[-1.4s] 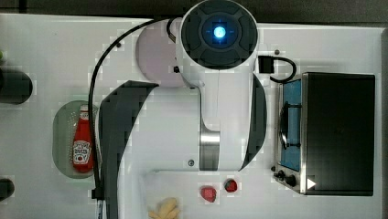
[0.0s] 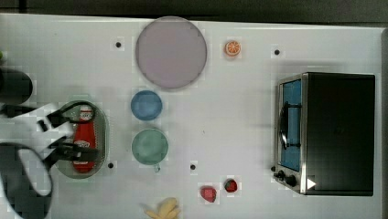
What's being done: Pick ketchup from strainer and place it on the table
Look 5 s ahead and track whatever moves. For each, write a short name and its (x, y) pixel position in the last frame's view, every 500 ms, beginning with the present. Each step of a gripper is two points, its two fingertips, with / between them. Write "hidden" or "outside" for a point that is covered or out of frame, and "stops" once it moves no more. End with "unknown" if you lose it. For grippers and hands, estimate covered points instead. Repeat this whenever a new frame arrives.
red ketchup bottle: (84, 140) (84, 140) (84, 140) (84, 140) (84, 140) (79, 139) (61, 136) (53, 111) hidden hidden hidden
gripper: (88, 153)/(54, 147) (58, 154)/(24, 154) (80, 153)/(51, 151) (93, 155)/(67, 154) (96, 152)/(76, 150) (88, 151)/(71, 149) (73, 158)/(53, 153) (44, 136)/(20, 129) (116, 89)/(94, 77) (208, 79)/(188, 67) (236, 99)/(218, 88)

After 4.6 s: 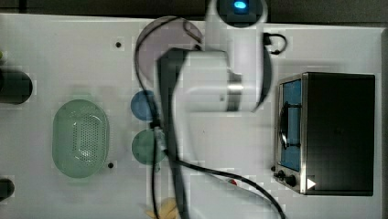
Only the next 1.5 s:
gripper: (224, 81)/(205, 69) (232, 104)/(214, 94) (212, 117)/(195, 109) (212, 123)/(192, 114)

